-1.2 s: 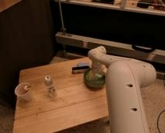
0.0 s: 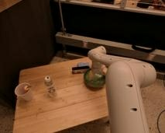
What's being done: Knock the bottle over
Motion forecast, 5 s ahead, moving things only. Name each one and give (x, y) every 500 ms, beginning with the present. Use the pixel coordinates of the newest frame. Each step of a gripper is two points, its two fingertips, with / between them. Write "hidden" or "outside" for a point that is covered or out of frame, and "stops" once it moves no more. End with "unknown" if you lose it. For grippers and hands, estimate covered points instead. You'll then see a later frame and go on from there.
robot's right gripper: (103, 78)/(90, 82) (103, 78)/(90, 82) (103, 77)/(89, 82) (102, 70)/(89, 76) (87, 63)/(83, 65) (71, 69)/(71, 69) (65, 80)/(65, 81) (65, 81)/(64, 81) (65, 80)/(65, 81) (58, 79)/(58, 79) (50, 79)/(50, 80)

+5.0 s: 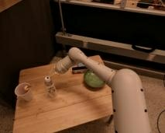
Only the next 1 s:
clear plastic bottle: (50, 87) (51, 88) (52, 91)
robot's right gripper: (50, 79)/(50, 80) (44, 81)/(44, 82) (44, 85)/(45, 86)

